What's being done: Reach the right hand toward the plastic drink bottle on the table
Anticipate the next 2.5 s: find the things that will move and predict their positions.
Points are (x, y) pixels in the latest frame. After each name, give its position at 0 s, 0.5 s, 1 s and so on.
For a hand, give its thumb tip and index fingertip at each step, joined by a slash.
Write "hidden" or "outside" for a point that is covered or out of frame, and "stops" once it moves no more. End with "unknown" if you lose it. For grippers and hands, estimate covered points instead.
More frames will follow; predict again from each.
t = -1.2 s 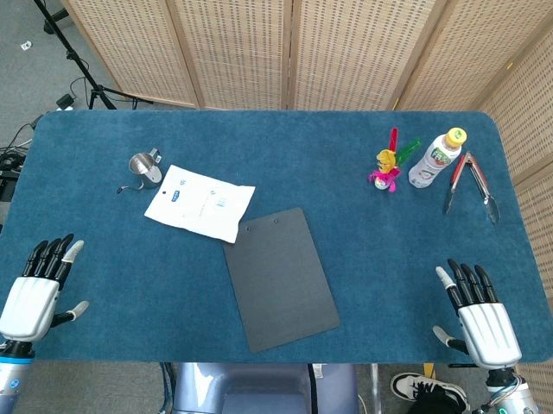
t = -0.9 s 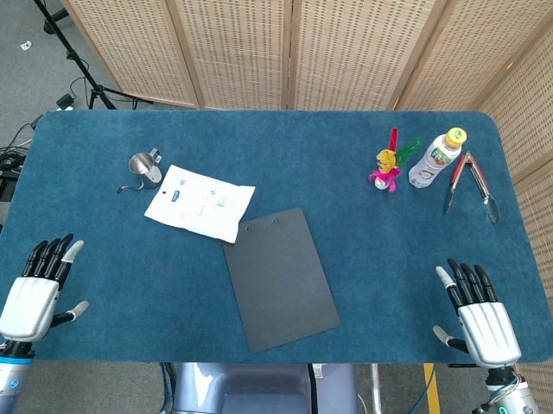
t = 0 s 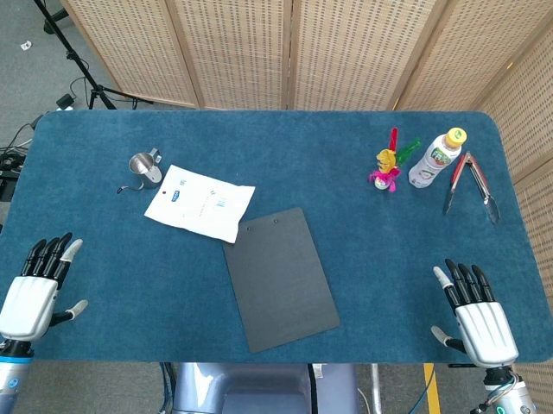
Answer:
right robot hand: (433, 328)/(435, 267) (419, 302)/(422, 245) (384, 264)/(377, 210) (377, 228)/(372, 176) (381, 217)/(379, 165) (391, 215)/(393, 163)

